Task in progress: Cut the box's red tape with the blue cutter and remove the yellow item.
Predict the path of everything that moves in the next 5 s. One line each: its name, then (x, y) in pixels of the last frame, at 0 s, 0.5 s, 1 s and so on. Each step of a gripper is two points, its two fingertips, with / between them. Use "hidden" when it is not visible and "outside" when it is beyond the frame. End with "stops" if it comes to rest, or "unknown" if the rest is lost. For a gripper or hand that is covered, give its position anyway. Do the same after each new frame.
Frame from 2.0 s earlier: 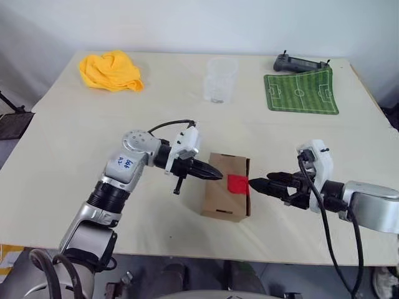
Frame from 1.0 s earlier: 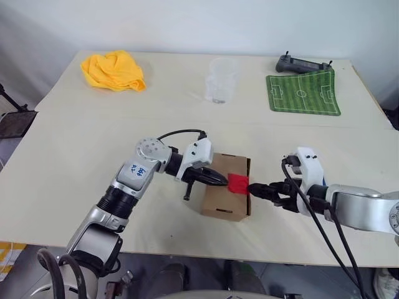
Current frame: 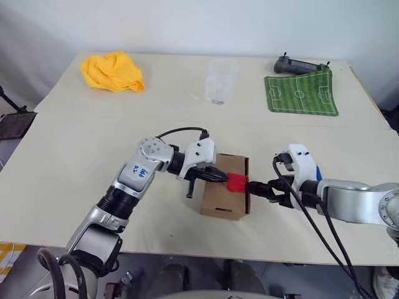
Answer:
right gripper: (246, 185)/(246, 188) (249, 187)/(249, 190) (259, 191)/(259, 193) (267, 185)/(267, 187) (268, 179)/(268, 181) (267, 180)/(266, 183) (265, 182)/(264, 184) (259, 186)/(259, 188) (245, 182)/(245, 184) (243, 186)/(243, 189) (246, 195)/(246, 197)

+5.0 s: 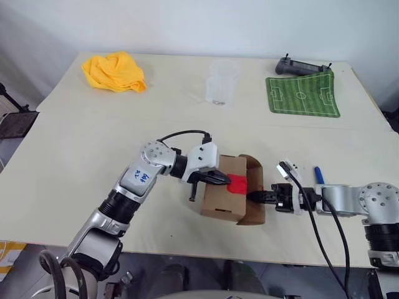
cardboard box with red tape: (233, 189) (252, 180) (271, 171) (285, 163) (278, 159) (279, 157) (279, 157) (281, 161) (283, 164) (276, 165) (271, 164)
left gripper: (232, 180)/(231, 183) (242, 176)/(241, 178) (252, 171)/(251, 174) (259, 168)/(259, 170) (255, 174)/(254, 176) (244, 166)/(243, 168) (284, 146)/(284, 148) (274, 149)/(273, 151) (264, 152)/(263, 154) (244, 154)/(243, 156) (235, 160)/(235, 162)
right gripper: (246, 195)/(246, 197) (265, 182)/(265, 184) (284, 168)/(284, 171) (297, 158)/(299, 161) (286, 154)/(287, 158) (288, 151)/(290, 155) (287, 151)/(289, 155) (295, 155)/(297, 159) (303, 159)/(304, 163) (300, 164)/(302, 168) (296, 166)/(296, 172)

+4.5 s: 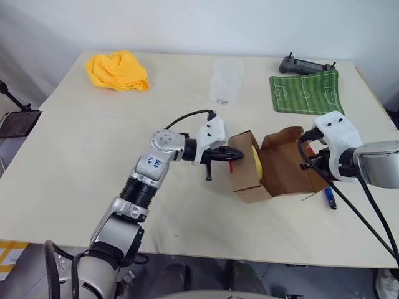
cardboard box with red tape: (276, 165) (271, 164) (265, 164) (268, 158) (268, 163) (268, 164) (268, 164) (268, 164) (267, 165) (261, 168) (258, 168)
yellow plush toy: (253, 164) (248, 165) (244, 167) (246, 163) (243, 174) (241, 174) (241, 174) (239, 175) (247, 160) (267, 123) (138, 169)
left gripper: (244, 154)/(243, 156) (235, 160)/(235, 162) (227, 166)/(227, 168) (226, 159)/(228, 167) (219, 149)/(229, 173) (180, 143)/(185, 168) (145, 148)/(154, 174) (226, 141)/(228, 166) (249, 150)/(250, 167) (267, 113)/(267, 118) (137, 162)/(139, 167)
right gripper: (300, 164)/(302, 168) (296, 166)/(296, 172) (291, 168)/(290, 175) (291, 161)/(291, 169) (291, 154)/(291, 157) (337, 110)/(310, 127) (317, 148)/(302, 185) (328, 147)/(309, 186) (330, 162)/(308, 198) (327, 161)/(303, 194) (261, 164)/(251, 205)

